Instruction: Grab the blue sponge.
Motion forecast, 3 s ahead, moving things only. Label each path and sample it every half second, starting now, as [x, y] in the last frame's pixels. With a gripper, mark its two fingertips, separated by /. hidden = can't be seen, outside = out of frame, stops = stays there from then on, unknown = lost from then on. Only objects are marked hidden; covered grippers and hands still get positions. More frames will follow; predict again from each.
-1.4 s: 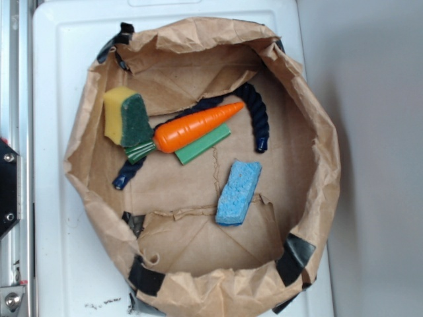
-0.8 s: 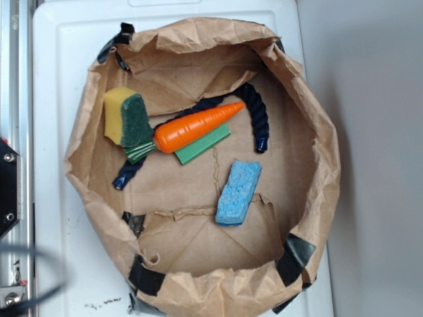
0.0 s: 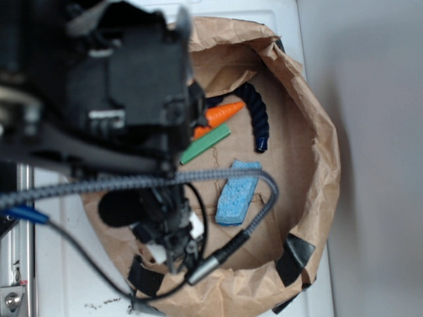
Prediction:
blue sponge: [239, 193] [239, 193] [239, 193] hidden hidden [229, 181] [215, 144]
black robot gripper: [112, 182]/[173, 145] [146, 176]/[202, 155] [180, 170]/[231, 165] [202, 180]/[250, 187] [224, 189]/[253, 198] [214, 178]/[246, 189] [195, 135]/[235, 152]

